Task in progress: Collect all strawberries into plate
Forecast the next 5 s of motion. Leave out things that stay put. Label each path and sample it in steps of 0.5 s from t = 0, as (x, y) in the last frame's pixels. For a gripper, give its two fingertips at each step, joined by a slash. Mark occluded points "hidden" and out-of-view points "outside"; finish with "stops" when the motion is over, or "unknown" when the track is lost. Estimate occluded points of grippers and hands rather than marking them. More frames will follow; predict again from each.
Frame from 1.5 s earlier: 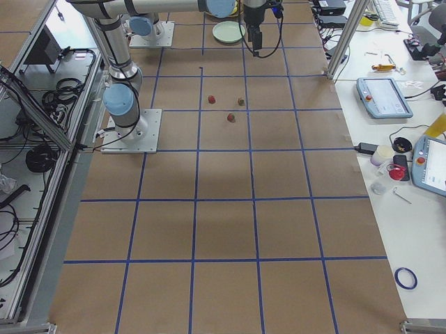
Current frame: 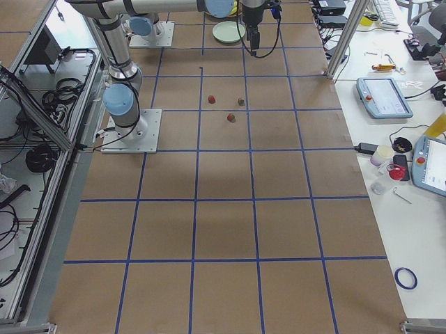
red strawberry with green top: (231, 118) (231, 118) (231, 118) (231, 118) (231, 118) (231, 113) (233, 98) (235, 83) (235, 72) (230, 70) hidden
right gripper: (254, 56)/(254, 52) (249, 74)/(249, 70) (245, 92)/(245, 88) (240, 107)/(240, 103) (234, 115)/(234, 111) (231, 115)/(231, 111) (233, 100)/(233, 96) (235, 85)/(235, 81) (235, 74)/(235, 70) (230, 71)/(230, 68) (233, 81)/(233, 77)

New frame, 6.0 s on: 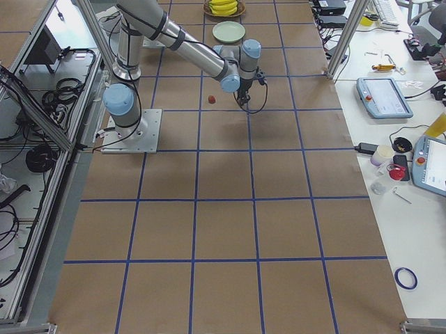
dark leafy strawberry: (241, 102) (235, 78) (230, 56) hidden hidden hidden hidden hidden hidden (224, 63) (224, 63)
bright red strawberry: (211, 99) (211, 99) (211, 99) (211, 99) (211, 99) (211, 99) (211, 99) (214, 89) (217, 77) (219, 66) (219, 66)
right gripper: (241, 104)/(241, 99) (235, 80)/(235, 76) (230, 59)/(230, 55) (226, 69)/(227, 65) (223, 79)/(224, 76) (219, 90)/(221, 86) (212, 101)/(214, 97) (214, 91)/(216, 87) (217, 79)/(218, 76) (219, 68)/(221, 65) (232, 66)/(233, 63)

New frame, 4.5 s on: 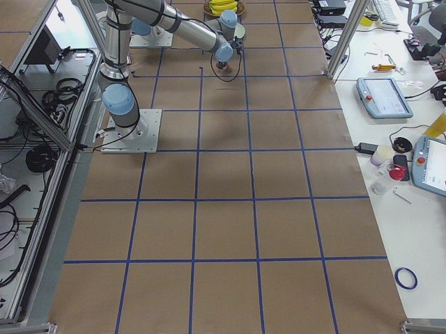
right gripper: (220, 68)/(221, 64) (233, 66)/(234, 63) (247, 65)/(247, 61) (248, 63)/(248, 60) (246, 62)/(246, 58) (244, 60)/(244, 57) (245, 59)/(245, 56) (247, 58)/(247, 55) stops

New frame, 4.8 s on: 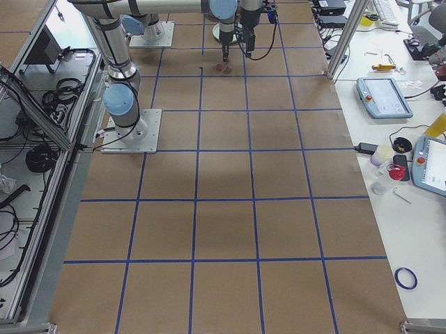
dark leafy strawberry: (225, 60) (224, 50) (223, 41) hidden hidden hidden hidden (223, 35) stops
bright red strawberry: (219, 68) (219, 68) (219, 68) (219, 68) (219, 68) (219, 68) (219, 68) (226, 54) (230, 43) (229, 37) hidden
left gripper: (225, 61)/(225, 58) (224, 52)/(224, 48) (223, 42)/(223, 39) (223, 46)/(224, 42) (223, 59)/(223, 55) (219, 67)/(219, 64) (219, 69)/(219, 65) (226, 56)/(226, 52) (229, 45)/(230, 41) (228, 39)/(229, 35) (229, 46)/(230, 42)

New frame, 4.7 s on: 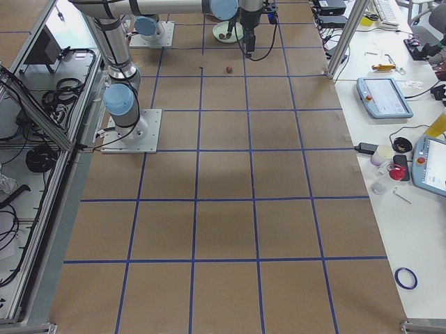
red strawberry with green top: (229, 70) (229, 70) (229, 70) (231, 63) (235, 51) (239, 39) (238, 35) (237, 30) stops
left gripper: (228, 37)/(229, 33) (230, 50)/(230, 47) (231, 64)/(231, 60) (234, 64)/(234, 61) (236, 52)/(236, 49) (239, 41)/(239, 37) (241, 37)/(241, 34) (243, 34)/(243, 30) outside outside outside

